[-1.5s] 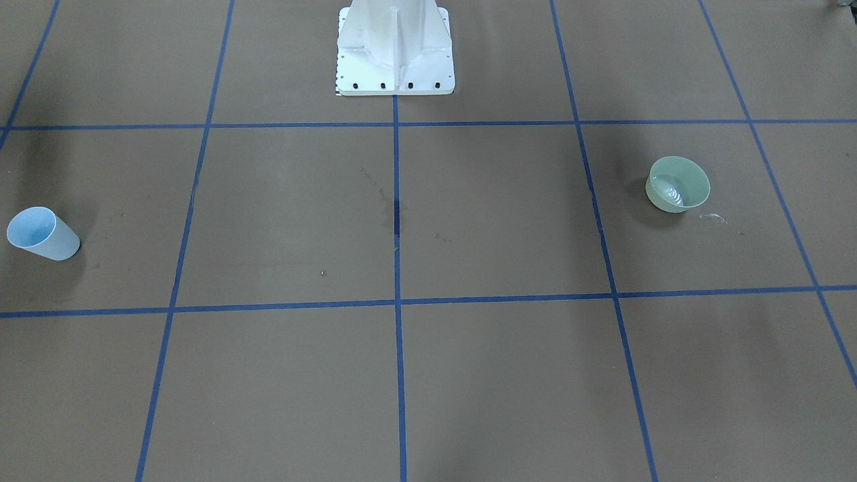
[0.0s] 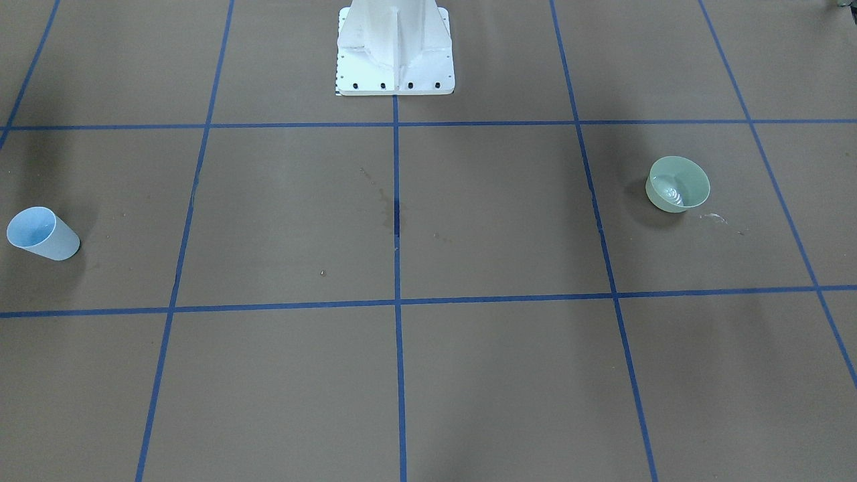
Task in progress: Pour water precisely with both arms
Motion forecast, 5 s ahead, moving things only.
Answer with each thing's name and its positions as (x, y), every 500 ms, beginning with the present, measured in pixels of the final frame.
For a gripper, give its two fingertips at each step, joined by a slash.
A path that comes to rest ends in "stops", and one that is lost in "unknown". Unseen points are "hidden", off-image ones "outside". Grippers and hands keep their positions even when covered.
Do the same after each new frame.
pale green bowl: (678, 185) (678, 185) (678, 185) (677, 185) (675, 185) (673, 185) (622, 196) (542, 204) (440, 203) (408, 203) (397, 206)
robot's left gripper: outside outside/(842, 175) (795, 198)/(749, 191) (741, 191)/(699, 183) (732, 190)/(691, 181) (709, 190)/(694, 187) (662, 196)/(662, 196) (558, 205)/(557, 205) (457, 204)/(456, 204) (426, 201)/(425, 201) (420, 205)/(419, 205)

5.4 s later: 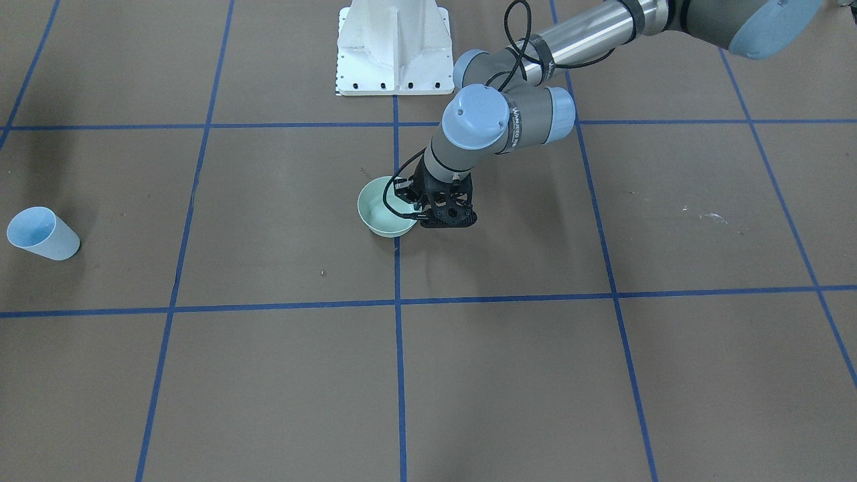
robot's left gripper: (420, 205)/(419, 205) (423, 206)/(421, 206) (432, 205)/(428, 205) (438, 203)/(422, 203) (459, 193)/(433, 193) (524, 178)/(494, 177) (538, 179)/(507, 177) stops
robot's right gripper: outside outside outside outside outside outside (2, 189)/outside (15, 184)/outside (27, 187)/outside (39, 193)/outside (51, 200)/(6, 232)

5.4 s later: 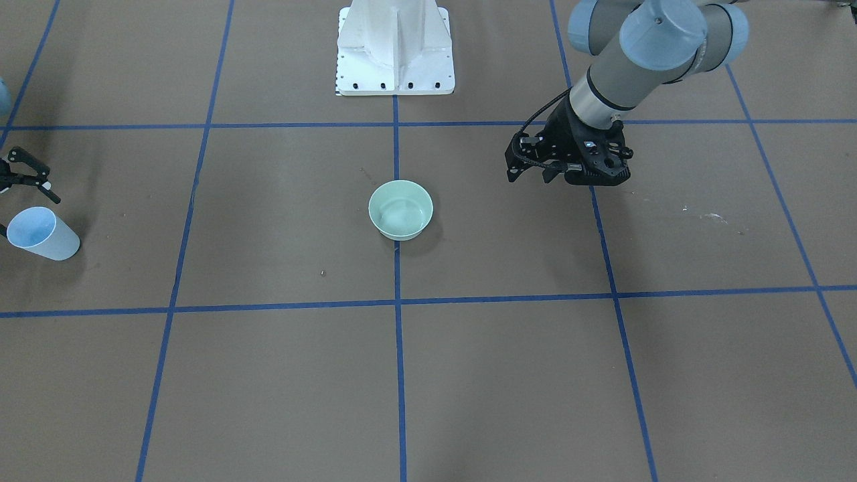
light blue cup: (44, 233) (44, 233) (44, 233) (44, 233) (44, 233) (44, 233) (44, 233) (44, 233) (47, 233) (51, 233) (69, 236)
robot's right gripper: (56, 204)/(12, 235) (59, 210)/(15, 241) (60, 214)/(15, 245) (63, 215)/(18, 246) (67, 215)/(23, 245) (70, 216)/(27, 246) (68, 220)/(25, 249) (71, 225)/(27, 254) (71, 226)/(29, 254) (73, 229)/(39, 253) (91, 228)/(57, 253)

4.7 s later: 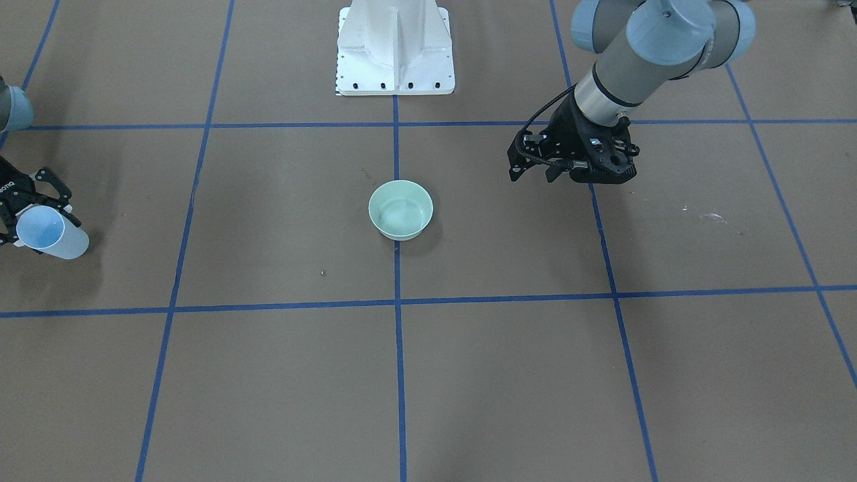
light blue cup: (52, 233) (80, 238) (107, 243) (177, 228) (264, 200) (322, 179) (356, 172) (363, 178) (370, 183) stops
robot's left gripper: (546, 178)/(513, 177) (554, 182)/(521, 181) (590, 193)/(556, 192) (626, 208)/(592, 206) (654, 220)/(619, 217) (673, 224)/(637, 222) (692, 225)/(655, 221) stops
robot's right gripper: (78, 227)/(45, 251) (101, 230)/(66, 255) (154, 238)/(118, 264) (246, 213)/(211, 236) (324, 175)/(294, 194) (354, 165)/(327, 181) (370, 173)/(345, 189) (372, 175)/(349, 191) (374, 177)/(353, 193) (370, 171)/(352, 188) (369, 171)/(353, 188)

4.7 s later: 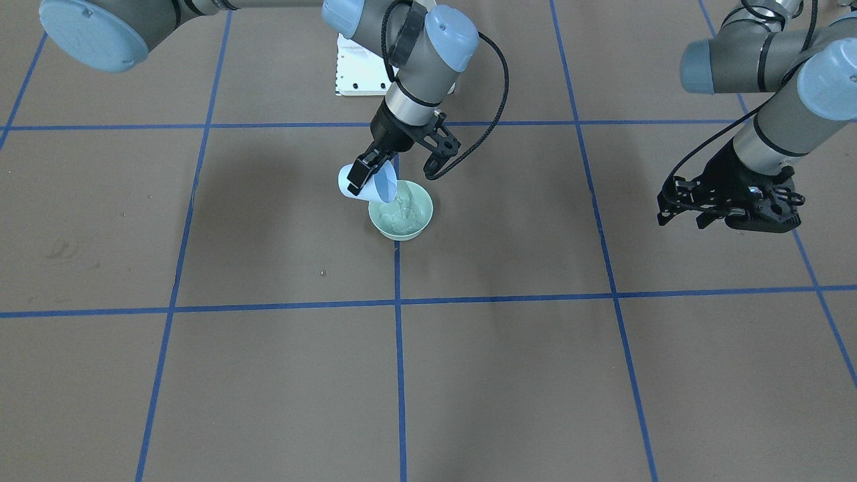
light blue cup: (368, 182) (368, 181) (368, 181) (365, 180) (362, 178) (301, 186) (232, 194) (159, 207) (101, 223) (87, 237) (73, 251)
robot's right gripper: (370, 172)/(353, 189) (369, 171)/(353, 189) (369, 171)/(355, 189) (373, 171)/(359, 188) (365, 172)/(348, 188) (349, 176)/(324, 193) (275, 182)/(242, 200) (170, 202)/(129, 219) (130, 226)/(90, 241) (101, 252)/(62, 268) (89, 261)/(49, 277)

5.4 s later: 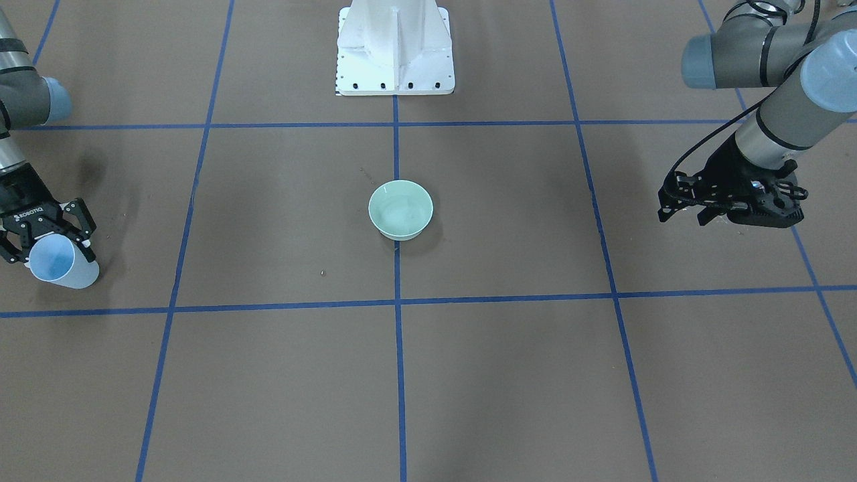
robot's left gripper: (698, 221)/(661, 217) (698, 221)/(661, 217) (698, 221)/(661, 217) (698, 220)/(662, 217) (699, 220)/(662, 216) (700, 219)/(663, 216) (682, 219)/(644, 217) (542, 206)/(507, 205) (470, 212)/(435, 211) (452, 205)/(424, 205) (447, 203)/(424, 202)
robot's right gripper: (91, 262)/(52, 277) (93, 261)/(54, 276) (98, 255)/(46, 275) (85, 242)/(33, 263) (63, 216)/(12, 237) (32, 209)/outside outside outside outside stops

